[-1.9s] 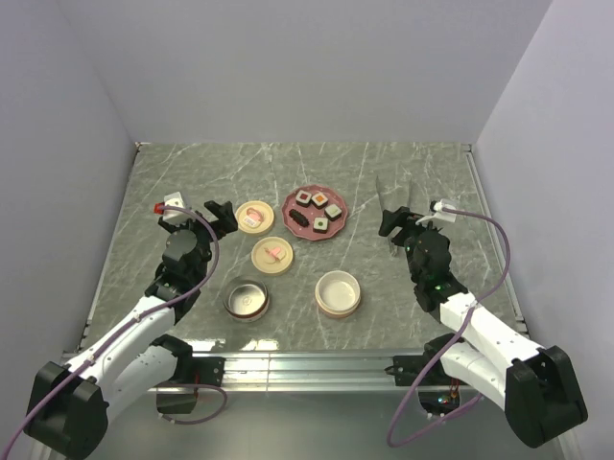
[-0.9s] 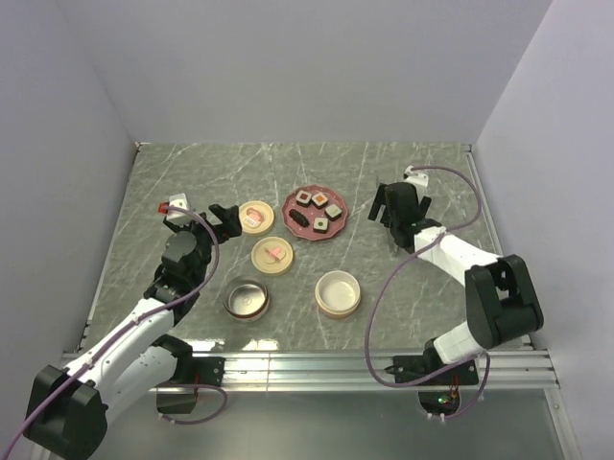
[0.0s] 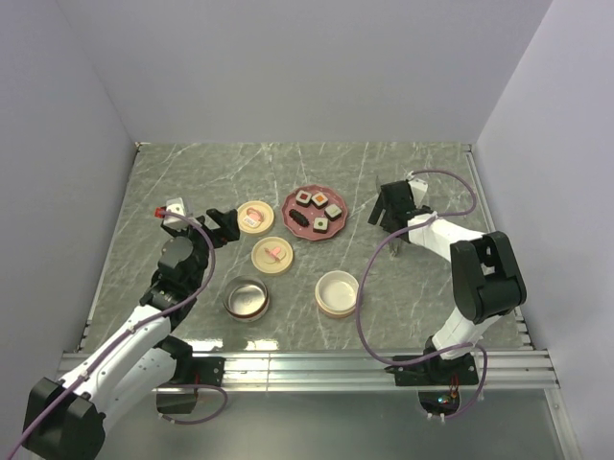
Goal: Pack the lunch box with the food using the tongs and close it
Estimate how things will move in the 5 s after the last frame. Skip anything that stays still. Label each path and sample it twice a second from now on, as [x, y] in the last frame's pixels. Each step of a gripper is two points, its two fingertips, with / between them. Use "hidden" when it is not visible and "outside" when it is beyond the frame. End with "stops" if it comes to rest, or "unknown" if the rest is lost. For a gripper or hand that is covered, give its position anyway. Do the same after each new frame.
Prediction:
metal tongs: [394, 214] [394, 214] [394, 214] [392, 212] [391, 212] [391, 212] [391, 211] [387, 204] [374, 203] [369, 206] [368, 206]
robot's right gripper: [380, 220]/[406, 231] [380, 222]/[406, 232] [380, 223]/[403, 233] [378, 222]/[399, 230] [374, 231]/[398, 238] [381, 222]/[406, 230] [380, 219]/[402, 224] [377, 211]/[393, 213] [363, 214]/[382, 217] [355, 221]/[377, 223] [364, 222]/[371, 222]

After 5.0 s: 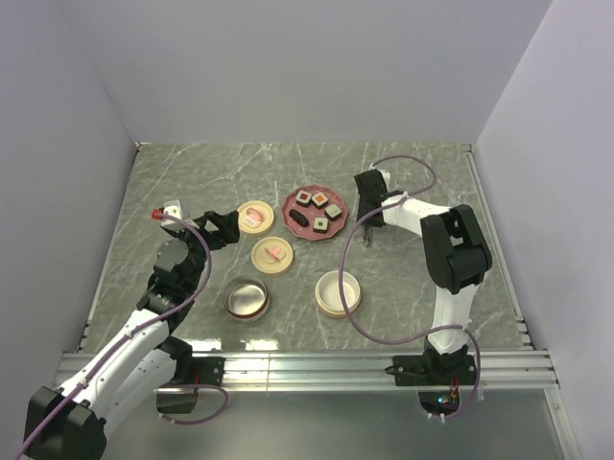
metal tongs: [368, 206] [380, 207] [375, 197] [354, 219] [346, 233] [342, 237] [338, 241] [334, 245] [332, 244] [337, 243] [343, 243]
sushi roll with green centre: [320, 225] [320, 225] [320, 225] [320, 225] [320, 225] [320, 225] [320, 225] [320, 225] [320, 223] [327, 220] [331, 214]
robot's right gripper: [364, 222]/[371, 223] [375, 224]/[381, 225] [373, 218]/[378, 219] [350, 242]/[357, 241] [349, 253]/[359, 251] [348, 254]/[361, 252] [342, 260]/[355, 257] [337, 266]/[350, 263] [331, 261]/[343, 258] [338, 258]/[348, 256] [342, 264]/[351, 262]

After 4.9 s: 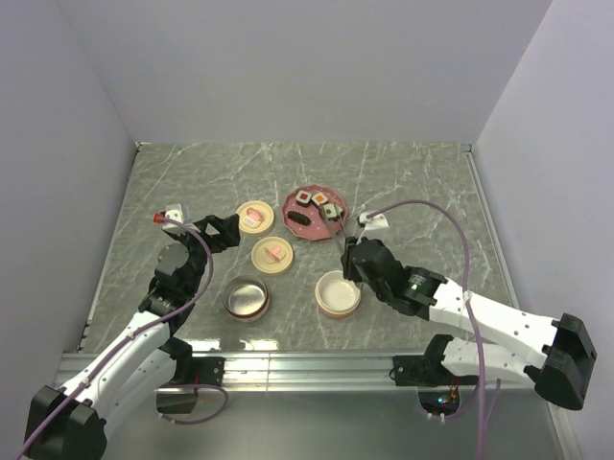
metal tongs: [342, 240] [347, 267] [351, 294] [352, 307] [350, 301] [353, 280] [349, 250] [339, 225] [323, 225] [318, 231] [318, 233]
sushi roll with green centre: [330, 211] [335, 239] [341, 267] [341, 284] stops
robot's right gripper: [343, 258]/[353, 257] [344, 310]/[354, 308] [358, 332]/[369, 330] [358, 331]/[370, 330] [355, 328]/[372, 327] [358, 311]/[372, 309] [354, 278]/[367, 277] [344, 250]/[356, 249] [326, 249]/[337, 246] stops

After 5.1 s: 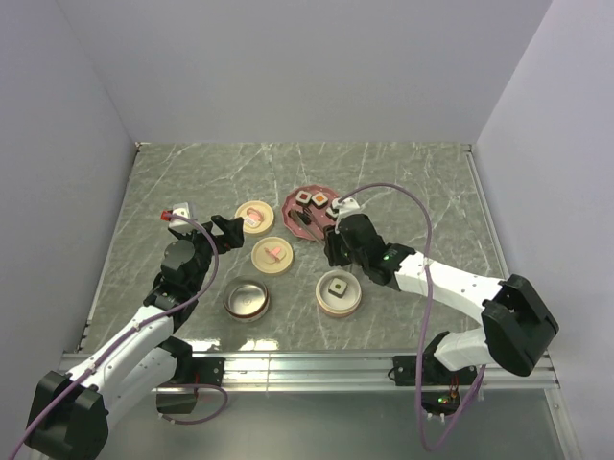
metal tongs: [318, 233] [319, 233] [320, 233] [327, 231] [331, 243] [344, 274] [357, 296] [354, 306] [352, 311] stops
dark sea cucumber piece: [300, 217] [300, 217] [300, 216] [307, 211] [310, 219] [324, 248] [337, 269] [334, 278] [332, 284] [331, 291] [330, 293]
robot's right gripper: [326, 250]/[337, 246] [328, 251]/[339, 247] [328, 254]/[338, 250] [331, 250]/[339, 247] [335, 257]/[343, 254] [355, 296]/[363, 294] [369, 325]/[378, 323] [365, 335]/[373, 332] [364, 341]/[372, 339] [364, 344]/[373, 342] [361, 339]/[375, 336]

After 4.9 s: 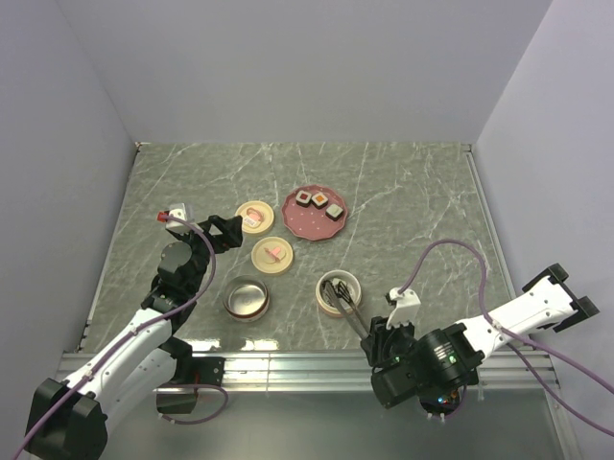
metal tongs: [352, 314] [351, 301] [350, 260] [347, 238] [348, 228] [349, 231] [348, 233] [348, 234] [348, 234] [350, 231] [341, 234]
robot's left gripper: [211, 221]/[239, 216] [211, 221]/[240, 216] [212, 221]/[241, 217] [224, 221]/[252, 221] [224, 222]/[252, 221] [221, 223]/[249, 221] stops
robot's right gripper: [362, 341]/[375, 338] [359, 330]/[375, 326] [353, 291]/[370, 287] [352, 260]/[367, 259] [347, 247]/[362, 246] [348, 250]/[361, 249] [348, 251]/[361, 249] [348, 248]/[361, 246] [350, 253]/[360, 251] [351, 249]/[361, 248] [347, 249]/[357, 247]

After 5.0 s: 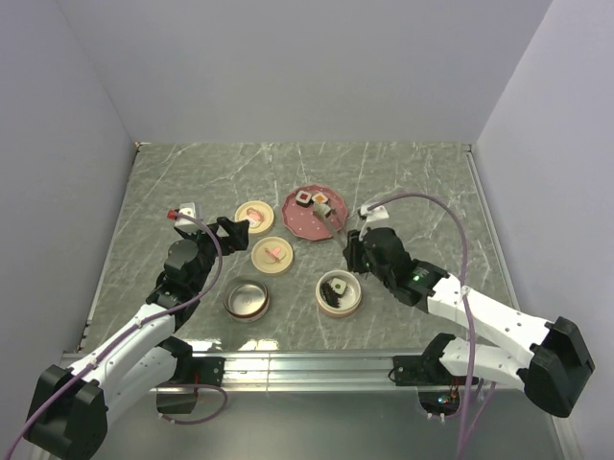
metal tongs: [341, 234] [305, 268] [292, 289] [283, 300] [277, 305] [278, 301] [286, 285] [326, 239] [336, 226] [334, 223] [333, 222]
sushi roll with pale centre: [322, 210] [281, 245] [266, 271] [257, 284] [251, 293] [252, 297] stops
robot's left gripper: [218, 224]/[247, 220] [204, 227]/[232, 218] stops
robot's right gripper: [345, 251]/[354, 249] [318, 286]/[327, 281] [311, 312]/[320, 305] [306, 322]/[314, 315] [300, 326]/[307, 318] [298, 325]/[308, 313] [303, 307]/[314, 297] [336, 251]/[348, 247] [343, 251]/[355, 248] [340, 243]/[352, 240] [339, 240]/[350, 237]

